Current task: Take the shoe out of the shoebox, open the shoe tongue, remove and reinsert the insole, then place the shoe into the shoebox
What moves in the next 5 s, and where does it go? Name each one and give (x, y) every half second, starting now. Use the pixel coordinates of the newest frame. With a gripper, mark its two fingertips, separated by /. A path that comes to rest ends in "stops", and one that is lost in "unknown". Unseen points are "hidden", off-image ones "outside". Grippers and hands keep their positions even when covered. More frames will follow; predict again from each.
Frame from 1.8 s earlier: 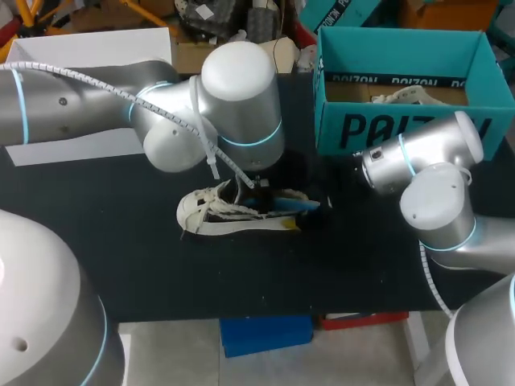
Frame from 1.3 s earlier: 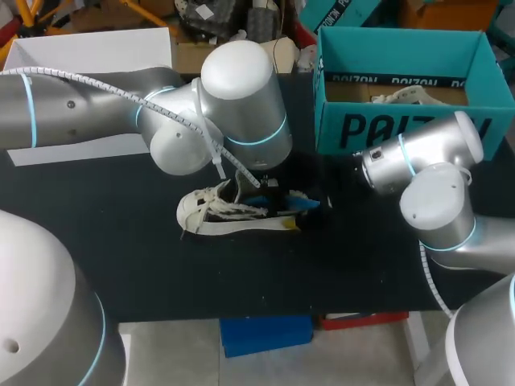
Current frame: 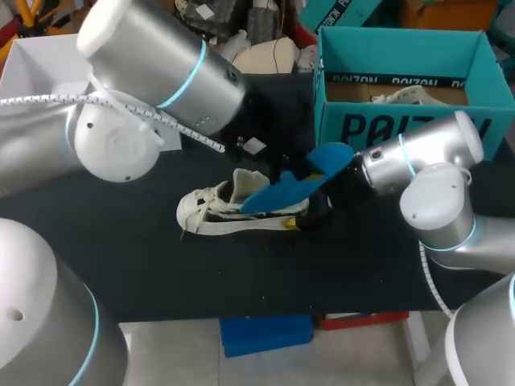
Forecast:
blue and white insole: (294, 182) (287, 170) (288, 164) (303, 149) (309, 134) (310, 123) stops
robot's left gripper: (322, 175)/(322, 178) (306, 155)/(306, 158) (309, 151)/(310, 154) (311, 115)/(311, 117) (321, 89)/(321, 90) (319, 76)/(319, 78) stops
robot's right gripper: (281, 224)/(280, 197) (281, 224)/(280, 197) (281, 224)/(280, 197) (281, 224)/(280, 197) (281, 224)/(280, 197) (281, 224)/(280, 197) (285, 224)/(284, 193) (299, 213)/(297, 181) (307, 207)/(303, 174) (295, 207)/(292, 175) (286, 214)/(284, 181)

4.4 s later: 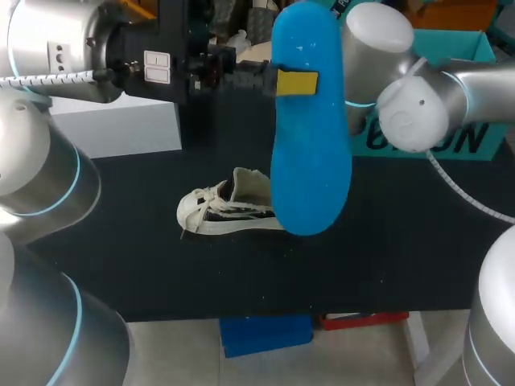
robot's right gripper: (297, 207)/(294, 174) (287, 212)/(285, 180) (282, 218)/(281, 186) (281, 216)/(278, 184) (288, 212)/(282, 181) (292, 218)/(288, 186) (293, 226)/(291, 194) (291, 229)/(290, 197) (293, 227)/(291, 195) (300, 212)/(297, 181) (283, 197)/(281, 168)

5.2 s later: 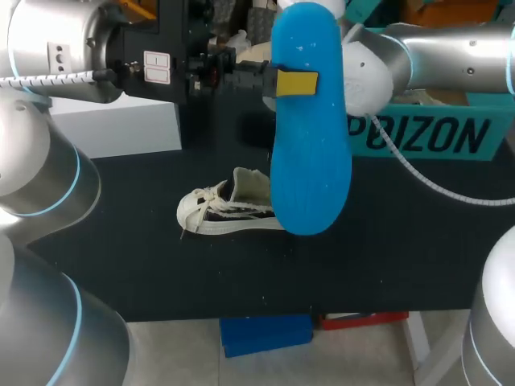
black and white canvas sneaker: (243, 207) (243, 207) (243, 207) (244, 204) (247, 192) (253, 175) (258, 157) (261, 156) (261, 166) (261, 177) (261, 186)
robot's right gripper: (272, 195)/(271, 167) (260, 199)/(260, 170) (256, 194)/(257, 183) (257, 190)/(257, 190) (257, 190)/(257, 190) (270, 170)/(270, 170) (278, 141)/(279, 141) (280, 148)/(281, 148) (280, 159)/(281, 159) (277, 173)/(278, 173) (275, 191)/(275, 191)

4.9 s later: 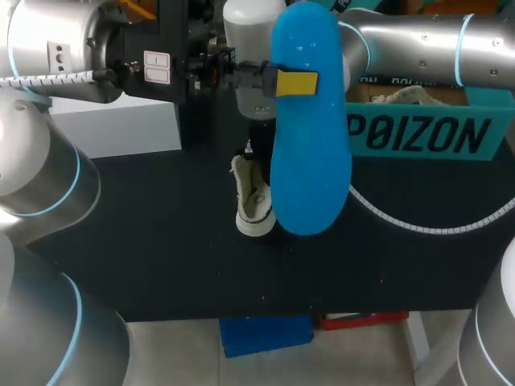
blue and white insole: (310, 120) (310, 120) (310, 120) (310, 120) (310, 120) (310, 120) (310, 120) (311, 127) (314, 138) (314, 155) (316, 173)
robot's left gripper: (316, 79)/(315, 80) (316, 79)/(315, 80) (316, 79)/(315, 80) (316, 79)/(315, 80) (316, 79)/(315, 80) (316, 79)/(315, 80) (316, 79)/(315, 80) (316, 79)/(315, 80) (326, 112)/(325, 115) (324, 137)/(323, 141) (325, 146)/(325, 150)
robot's right gripper: (274, 188)/(275, 188) (276, 195)/(284, 196) (254, 173)/(291, 178) (253, 146)/(292, 156) (261, 146)/(294, 160) (264, 129)/(290, 152) (271, 125)/(287, 153) (278, 124)/(282, 153) stops

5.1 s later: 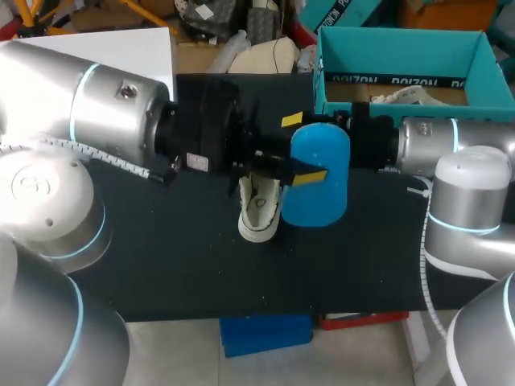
blue and white insole: (316, 177) (294, 216) (284, 234) (273, 239) (255, 244) (253, 245) (247, 233) (237, 201) (236, 173) (241, 164) (243, 163)
robot's left gripper: (327, 159)/(326, 164) (294, 216)/(293, 221) (287, 236)/(286, 241) (281, 256)/(280, 260) (260, 267)/(260, 270) (259, 271)/(258, 273) (262, 274)/(261, 275) (245, 232)/(245, 234) (243, 201)/(243, 203) (250, 190)/(250, 192) (250, 190)/(250, 192)
robot's right gripper: (281, 125)/(282, 154) (281, 125)/(282, 154) (281, 125)/(282, 154) (281, 125)/(282, 154) (281, 125)/(282, 154) (281, 125)/(282, 154) (281, 125)/(282, 154) (281, 125)/(282, 154) (281, 125)/(282, 154) (281, 125)/(282, 154) (273, 133)/(276, 160)

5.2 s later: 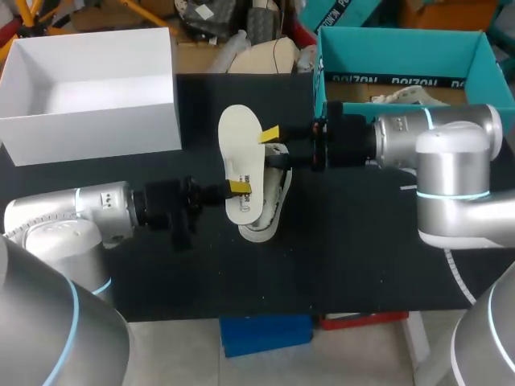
robot's left gripper: (250, 190)/(250, 191) (250, 190)/(250, 191) (249, 190)/(249, 191) (249, 190)/(249, 191) (249, 190)/(249, 191) (240, 184)/(237, 193) (224, 166)/(207, 180) (235, 159)/(212, 169) (240, 172)/(215, 183) (249, 156)/(216, 165) (245, 164)/(205, 175)
robot's right gripper: (262, 137)/(266, 161) (244, 150)/(247, 160) (237, 154)/(239, 161) (235, 152)/(236, 156) stops

